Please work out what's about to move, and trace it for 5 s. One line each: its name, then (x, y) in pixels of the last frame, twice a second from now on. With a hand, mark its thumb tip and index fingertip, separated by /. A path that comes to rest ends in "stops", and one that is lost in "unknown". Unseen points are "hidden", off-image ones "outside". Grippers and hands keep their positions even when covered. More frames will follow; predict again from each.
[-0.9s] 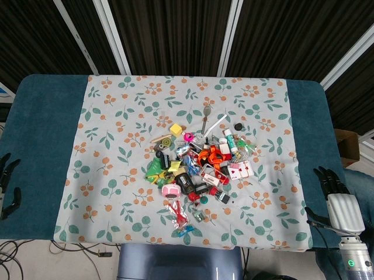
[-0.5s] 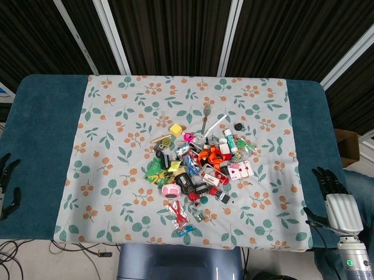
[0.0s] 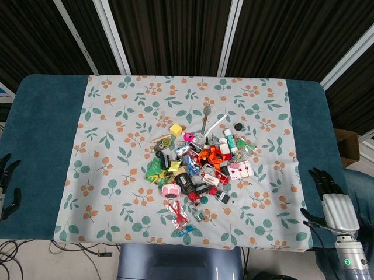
small bottle with red cap: (219, 195) (219, 195) (219, 195) (219, 195) (219, 195) (219, 195) (219, 195) (219, 196) (219, 195) (224, 186) (242, 162)
right robot hand: (301, 209)/(309, 170) (283, 210)/(286, 171) (253, 210)/(253, 176) (231, 213)/(230, 185) (223, 211)/(221, 186) (216, 205)/(215, 184) (214, 200)/(213, 183) (214, 198)/(214, 186) (215, 197)/(215, 186) (220, 188)/(219, 174) (241, 165)/(242, 152)

